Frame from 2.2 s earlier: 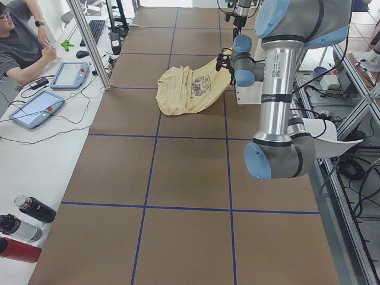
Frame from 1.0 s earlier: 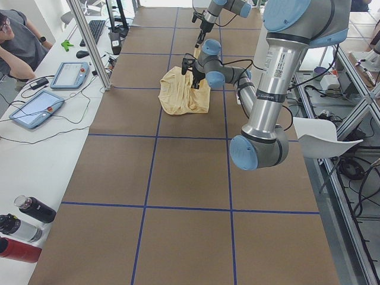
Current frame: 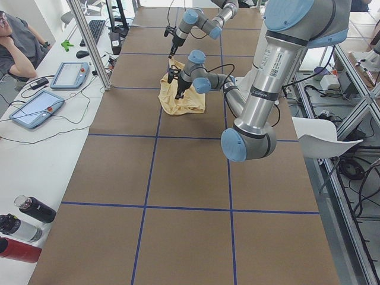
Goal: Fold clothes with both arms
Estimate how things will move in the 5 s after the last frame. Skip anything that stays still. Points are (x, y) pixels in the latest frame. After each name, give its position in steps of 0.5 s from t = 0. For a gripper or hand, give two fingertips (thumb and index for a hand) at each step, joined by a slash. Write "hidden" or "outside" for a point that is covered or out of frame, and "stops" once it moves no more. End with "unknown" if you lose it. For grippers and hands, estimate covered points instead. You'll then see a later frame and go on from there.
hand on the left: (3, 24)/(4, 14) (5, 29)/(8, 20) (6, 32)/(11, 24) (6, 32)/(11, 24) (5, 32)/(10, 24) stops
robot's left gripper: (176, 100)/(176, 100) (173, 103)/(173, 103) (170, 103)/(170, 103) (167, 103)/(167, 102) (168, 102)/(170, 94) (175, 105)/(179, 93) (189, 111)/(193, 100) (198, 110)/(201, 102) (200, 109)/(201, 106) (199, 108)/(200, 108) (181, 115)/(181, 114)
robot's right gripper: (169, 59)/(169, 59) (165, 62)/(165, 62) (162, 64)/(162, 63) (161, 64)/(161, 64) (159, 62)/(160, 57) (162, 53)/(163, 47) stops

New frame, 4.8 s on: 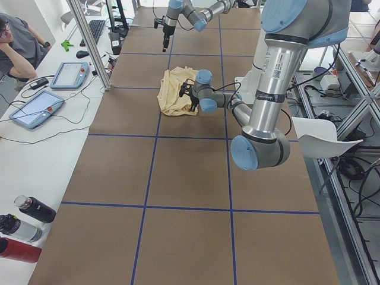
pale yellow shirt: (179, 91) (174, 99) (168, 101) (162, 104) stops
hand on the left: (4, 33)/(8, 25) (4, 33)/(8, 25) (4, 33)/(7, 25) (4, 33)/(7, 25) (3, 32)/(7, 24) (2, 31)/(6, 23) (2, 34)/(4, 27) (2, 38)/(2, 32) (2, 42)/(0, 38) stops
robot's left gripper: (192, 110)/(192, 110) (162, 120)/(162, 120) (135, 114)/(135, 114) (124, 117)/(127, 114) (122, 126)/(132, 116) (125, 127)/(134, 116) stops
robot's right gripper: (164, 52)/(164, 45) (164, 52)/(164, 46) (164, 52)/(165, 45) (166, 56)/(167, 49) (164, 72)/(167, 65) (166, 85)/(168, 79) (169, 88)/(171, 83) (171, 89)/(172, 85) (172, 88)/(172, 87) (173, 85)/(173, 85) (173, 84)/(173, 84)

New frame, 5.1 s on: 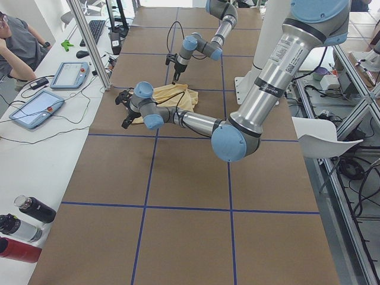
pale yellow shirt: (163, 103) (167, 99) (172, 94) (176, 91) stops
robot's right gripper: (173, 84)/(173, 84) (176, 79)/(176, 79) (183, 75)/(183, 75) (192, 72)/(192, 72) (192, 72)/(192, 71) (184, 79)/(184, 73) (183, 85)/(183, 77) (185, 85)/(184, 78) (188, 87)/(187, 80) (190, 87)/(188, 82) (188, 84)/(188, 84)

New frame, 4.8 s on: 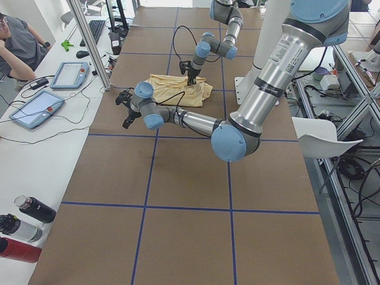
robot's left gripper: (126, 127)/(136, 116) (127, 127)/(136, 116) (127, 127)/(136, 116) (127, 127)/(136, 116) (127, 126)/(136, 116) (133, 118)/(140, 106) (166, 107)/(171, 95) (187, 108)/(190, 96) (196, 109)/(197, 99) (199, 108)/(200, 100) (203, 101)/(203, 101)
robot's right gripper: (189, 86)/(188, 83) (188, 83)/(188, 83) (189, 75)/(189, 75) (193, 70)/(193, 70) (193, 72)/(192, 67) (190, 70)/(189, 62) stops

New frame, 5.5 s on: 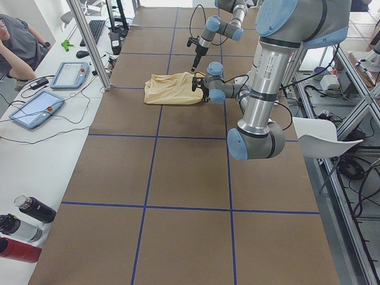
pale yellow shirt: (178, 88) (178, 88) (178, 88) (178, 88) (184, 86) (191, 84) (197, 81) (197, 81) (197, 81) (193, 82) (190, 83)
robot's left gripper: (203, 100)/(203, 100) (203, 100)/(203, 99) (203, 100)/(203, 99) (203, 100)/(203, 99) (203, 99)/(203, 99) (206, 92)/(206, 92) (221, 81)/(221, 80) (224, 78)/(224, 77) (211, 79)/(211, 78) (197, 80)/(197, 79) (184, 83)/(184, 83)
robot's right gripper: (192, 71)/(194, 65) (194, 79)/(197, 73) (194, 83)/(197, 77) (195, 84)/(198, 80) (196, 81)/(197, 81) (202, 76)/(203, 75) (217, 68)/(217, 67) (214, 62)/(214, 61) (200, 64)/(200, 64) (192, 65)/(192, 65) (183, 69)/(183, 69)

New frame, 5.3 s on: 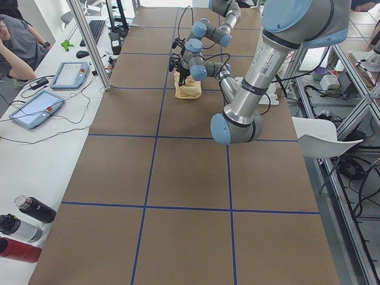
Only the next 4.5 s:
robot's left gripper: (179, 86)/(179, 85) (171, 88)/(173, 80) (164, 92)/(172, 82) (144, 120)/(157, 111) (141, 169)/(153, 154) (158, 197)/(168, 178) (164, 197)/(174, 178) (164, 199)/(174, 180) (173, 212)/(181, 191) (177, 217)/(184, 196)
robot's right gripper: (178, 71)/(178, 70) (169, 61)/(172, 55) (171, 37)/(172, 31) (179, 13)/(177, 7) (196, 6)/(195, 0) (202, 7)/(203, 2) (203, 5)/(203, 0) (200, 5)/(200, 0) stops

